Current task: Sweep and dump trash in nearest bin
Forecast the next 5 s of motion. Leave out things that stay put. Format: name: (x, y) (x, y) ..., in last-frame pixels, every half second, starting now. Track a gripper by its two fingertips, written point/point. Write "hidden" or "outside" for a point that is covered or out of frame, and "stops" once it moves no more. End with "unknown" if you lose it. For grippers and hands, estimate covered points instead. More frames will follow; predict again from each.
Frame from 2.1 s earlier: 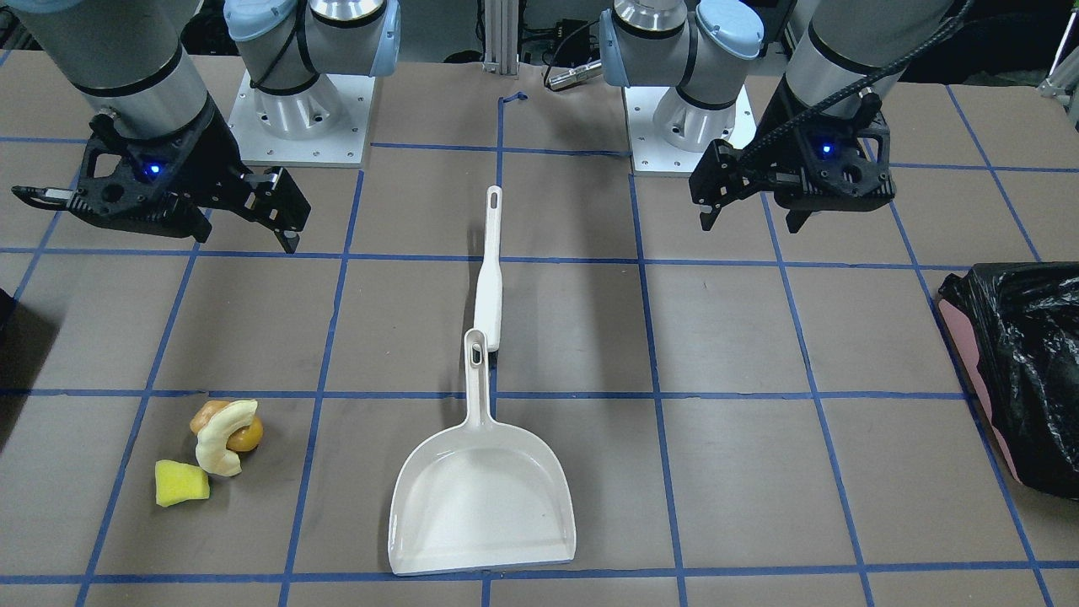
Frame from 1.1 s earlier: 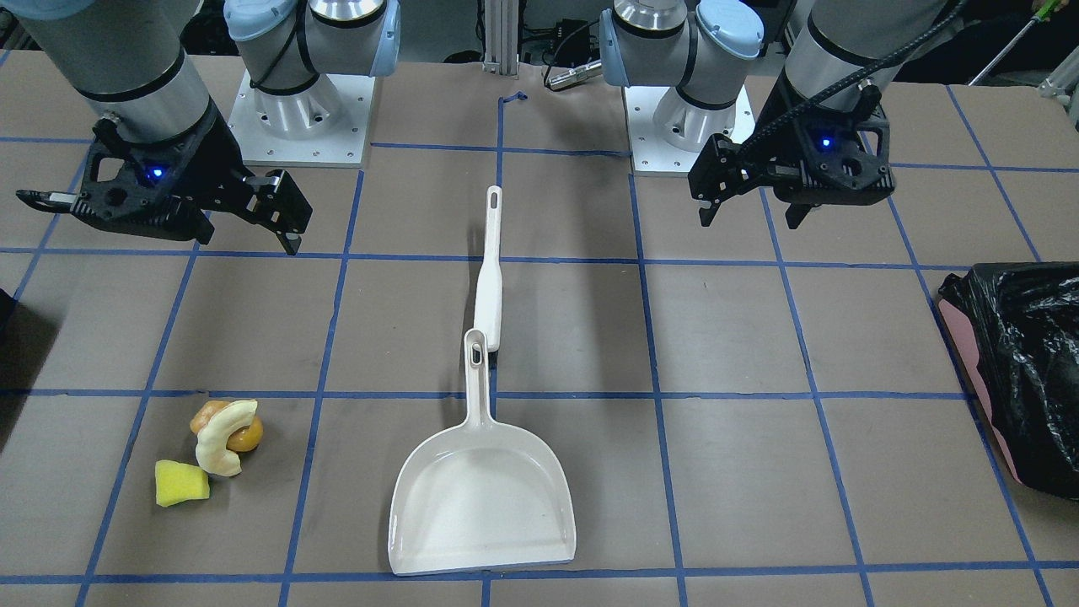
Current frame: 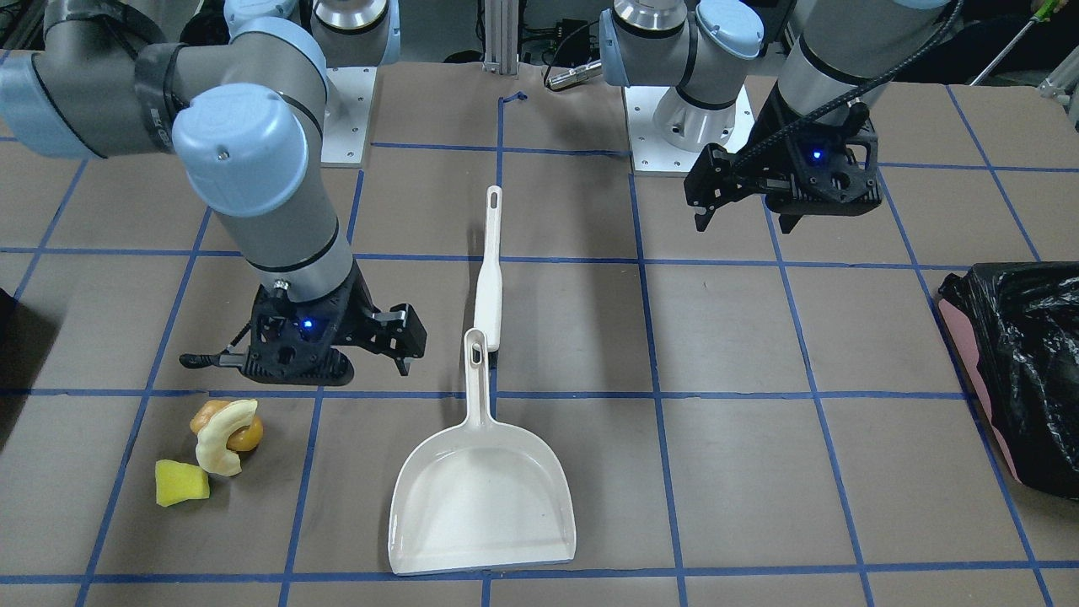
white dustpan: (482, 486) (482, 486) (482, 486) (482, 486) (482, 486) (483, 487) (483, 488) (484, 489) (404, 508) (300, 533) (225, 512)
robot's left gripper: (780, 227)/(702, 226) (741, 223)/(669, 221) (676, 214)/(610, 209) (636, 202)/(573, 194) (592, 203)/(533, 195) (559, 210)/(502, 203) (536, 220)/(480, 213) (523, 222)/(474, 216) (507, 222)/(487, 220) stops
robot's right gripper: (404, 366)/(327, 363) (477, 394)/(403, 398) (517, 375)/(453, 380) (502, 364)/(445, 368) (500, 363)/(452, 367) (497, 364)/(459, 367) (496, 371)/(463, 373) (492, 374)/(466, 376) (465, 392)/(441, 393) (335, 406)/(306, 409) (196, 368)/(163, 376)

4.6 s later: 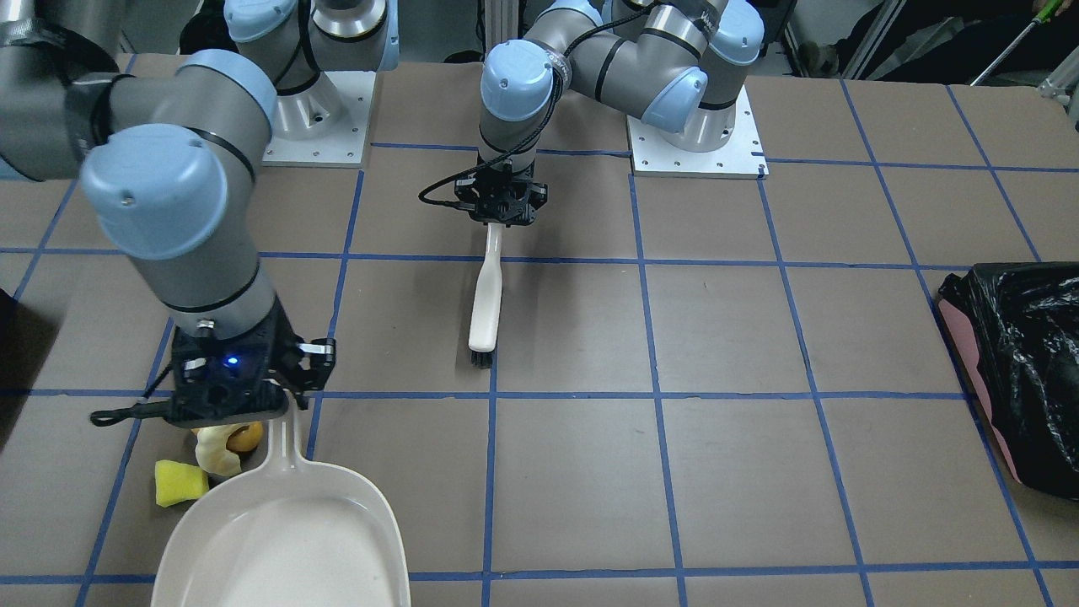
white dustpan: (282, 538) (213, 507) (144, 476) (88, 445) (71, 414) (66, 404) (71, 413) (75, 416) (78, 416) stops
white hand brush: (487, 290) (487, 294) (487, 297) (482, 307) (458, 338) (424, 364) (384, 386) (357, 391) (339, 386) (322, 380) (305, 385)
robot's left gripper: (508, 223)/(488, 221) (511, 225)/(485, 223) (500, 225)/(484, 224) (479, 232)/(462, 232) (438, 259)/(420, 262) (397, 288)/(380, 294) (348, 313)/(331, 319) (319, 312)/(302, 319) (306, 304)/(289, 311) (289, 306)/(271, 313) (274, 306)/(256, 313)
robot's right gripper: (306, 402)/(276, 405) (178, 361)/(145, 370) (73, 342)/(39, 356) outside outside outside outside outside outside stops

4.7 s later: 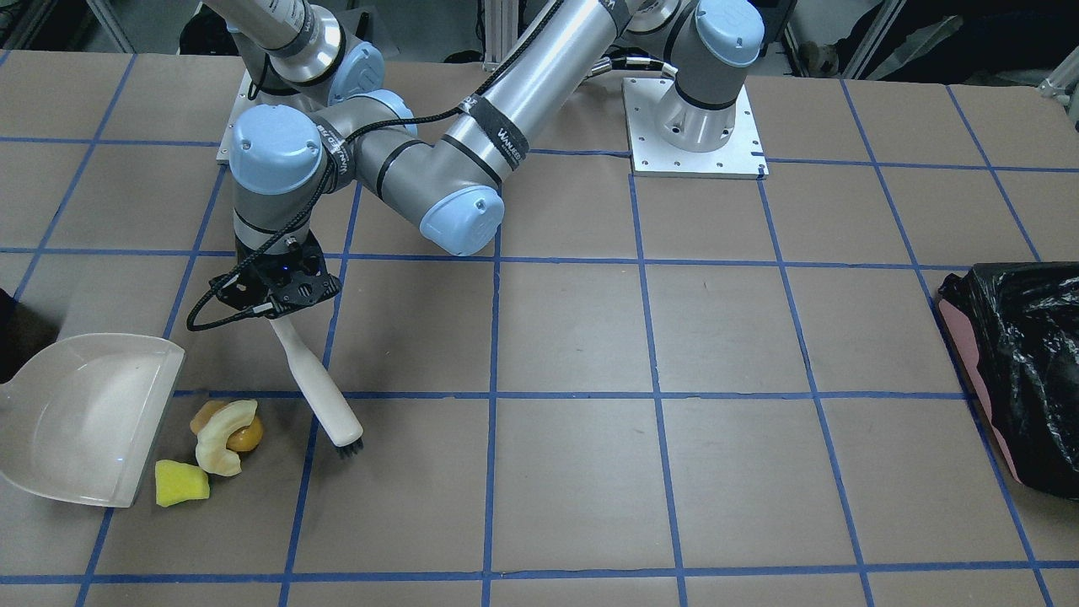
white dustpan: (83, 415) (84, 418) (85, 422) (87, 425) (90, 426) (93, 428) (96, 428) stops
white hand brush: (314, 378) (298, 390) (282, 403) (261, 414) (220, 418) (180, 423) (155, 418) (151, 404) (147, 389) (216, 418) (289, 450)
yellow sponge piece: (180, 482) (180, 482) (180, 482) (175, 484) (150, 490) (125, 497) (109, 499) (103, 495) (98, 491) stops
pale curved food slice: (221, 437) (221, 437) (221, 437) (213, 438) (179, 443) (144, 447) (122, 449) (115, 446) (108, 444) stops
orange-brown bread roll: (228, 427) (226, 427) (225, 427) (216, 427) (176, 427) (137, 428) (110, 428) (100, 426) (90, 425) (94, 426) (99, 426)
robot's left gripper: (279, 306)/(261, 313) (267, 311)/(249, 318) (259, 326)/(240, 332) (255, 341)/(236, 344) (238, 360)/(218, 361) (206, 354)/(186, 352) (181, 336)/(160, 334) (166, 315)/(145, 313) (180, 308)/(158, 305) (224, 325)/(203, 323) (293, 354)/(272, 352)
robot's right gripper: outside outside outside outside outside outside outside outside outside (1, 377)/outside (6, 373)/outside

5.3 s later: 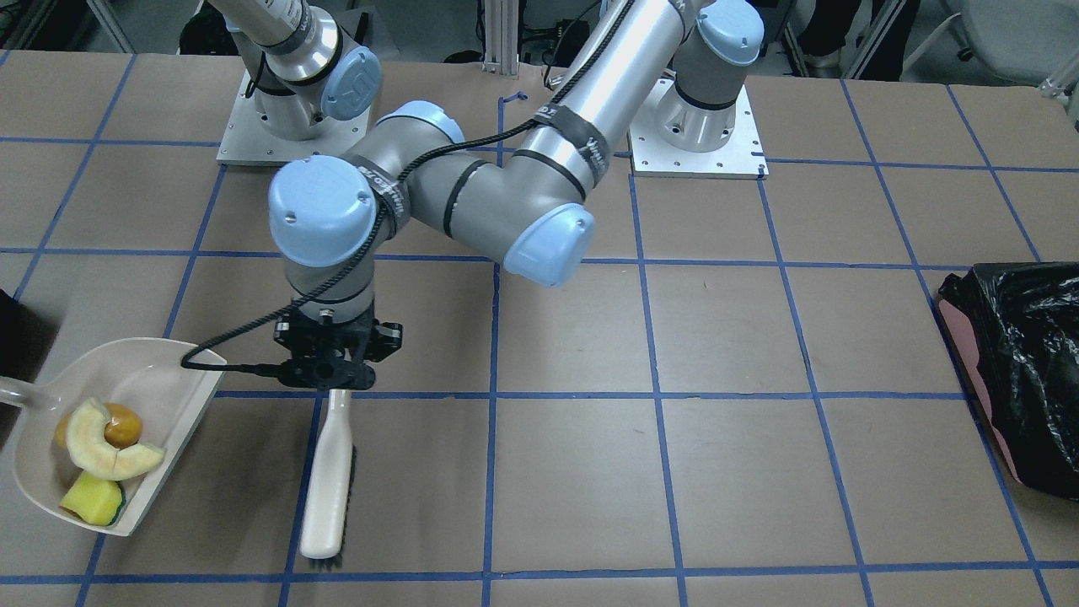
white dustpan: (105, 428) (59, 393) (14, 359) hidden hidden hidden hidden hidden hidden hidden hidden
white hand brush: (330, 469) (405, 409) (479, 349) (493, 324) (489, 310) (487, 302) (486, 301) (486, 299) (486, 294) stops
robot's left gripper: (353, 367)/(332, 366) (463, 335)/(444, 335) (505, 265)/(488, 265) (513, 229)/(496, 228) (507, 228)/(491, 226) (515, 226)/(499, 224) (519, 227)/(503, 224) (523, 227)/(499, 223) (531, 228)/(490, 222) (538, 232)/(487, 226) (567, 262)/(503, 256)
robot's right gripper: (6, 378)/outside outside outside outside outside outside outside outside outside outside outside

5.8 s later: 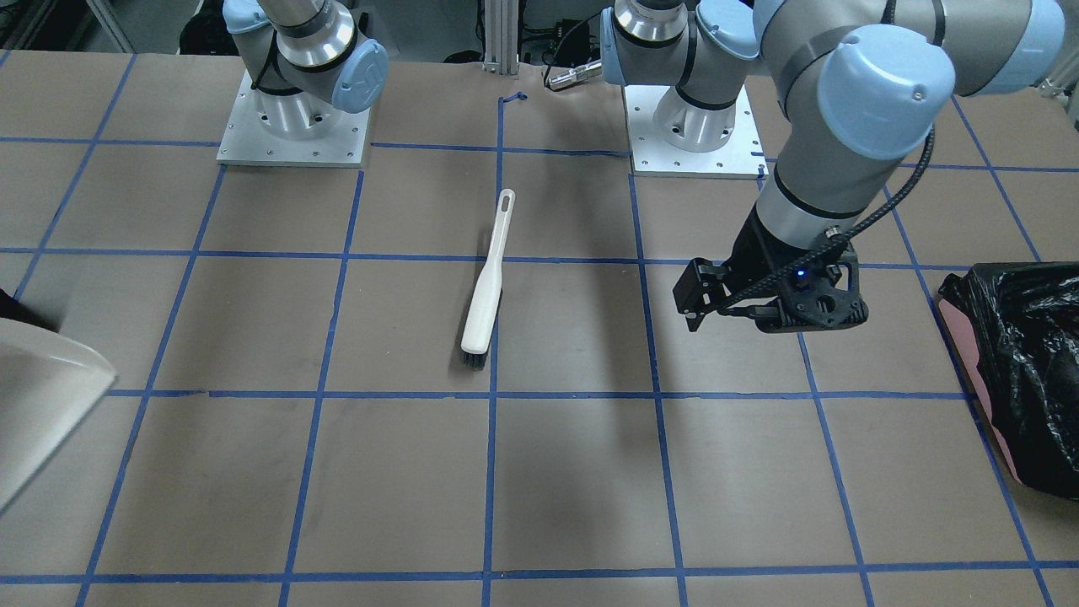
white dustpan: (10, 405) (144, 472) (277, 539) (391, 566) (465, 555) (501, 551) (510, 540) (494, 524) (478, 509) (478, 499) (480, 492)
robot's left gripper: (769, 319)/(693, 324) (798, 297)/(720, 298) (797, 260)/(718, 260) (795, 250)/(717, 250) (796, 247)/(717, 247) stops
robot's right gripper: outside (29, 400)/outside (256, 444)/(227, 459) (384, 436)/(356, 440) (479, 429)/(454, 431) (511, 429)/(488, 430) (502, 426)/(479, 430) (484, 401)/(461, 403) (481, 390)/(458, 391) (485, 381)/(462, 382) (482, 373)/(460, 375)

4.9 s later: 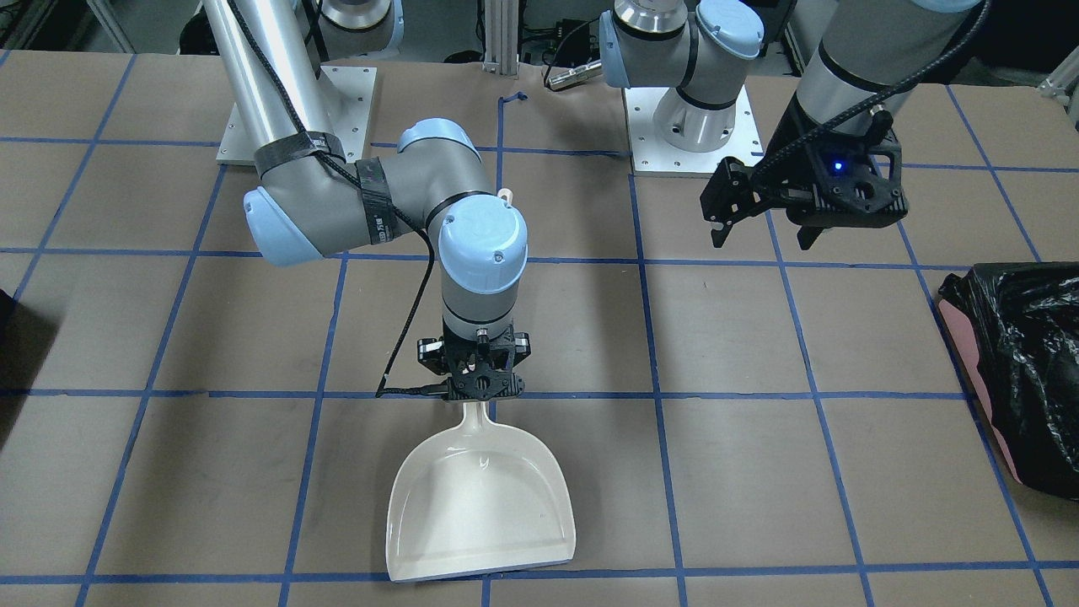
robot's right gripper: (483, 375)/(460, 376) (486, 372)/(464, 374) (489, 373)/(466, 374) (495, 373)/(459, 375) (495, 369)/(424, 372) (366, 358)/(278, 352) (289, 310)/(198, 298) (278, 232)/(186, 219) (243, 216)/(153, 203) (265, 224)/(182, 214) (285, 231)/(200, 221)

